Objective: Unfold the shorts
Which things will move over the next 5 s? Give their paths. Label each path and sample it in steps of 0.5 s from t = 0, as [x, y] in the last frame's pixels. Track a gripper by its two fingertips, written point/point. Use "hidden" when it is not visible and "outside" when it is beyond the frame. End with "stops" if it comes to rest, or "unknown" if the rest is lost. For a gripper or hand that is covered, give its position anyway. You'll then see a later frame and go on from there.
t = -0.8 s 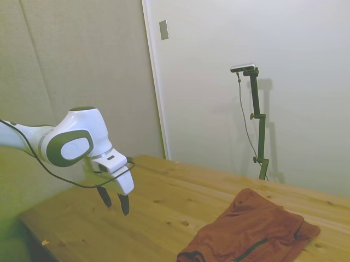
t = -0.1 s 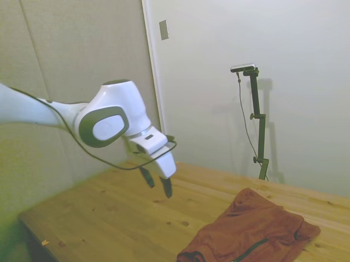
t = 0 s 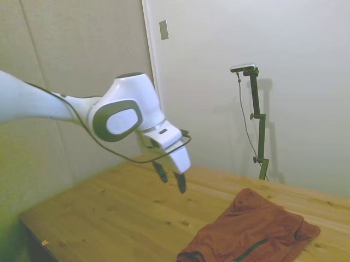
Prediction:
rust-brown shorts: [250, 231] [250, 231] [250, 231] [250, 231] [250, 231] [250, 231] [251, 230] [251, 229] [248, 226] [242, 225] [240, 225]
gripper: [185, 191]/[169, 181] [257, 194]/[238, 180] [306, 224]/[284, 204] [304, 234]/[284, 213] [300, 238]/[282, 216] [295, 234]/[284, 222] [290, 230]/[288, 228] [263, 195]/[263, 195] [207, 171]/[207, 171] [186, 173]/[186, 173] [184, 171]/[183, 170]

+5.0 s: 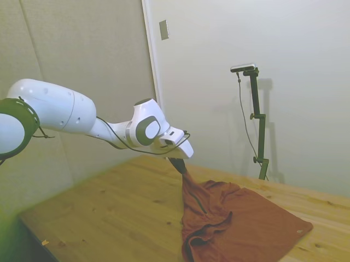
rust-brown shorts: [240, 225] [240, 225] [240, 225] [240, 225] [240, 225] [240, 225] [240, 225] [240, 224] [238, 224] [233, 223] [222, 223]
gripper: [184, 171]/[183, 170] [199, 168]/[192, 167] [223, 187]/[203, 188] [238, 206]/[214, 204] [239, 214]/[216, 210] [238, 216]/[214, 212] [236, 217]/[219, 213] [229, 215]/[224, 214] [223, 209]/[223, 209] [188, 191]/[188, 191] [143, 204]/[143, 204]

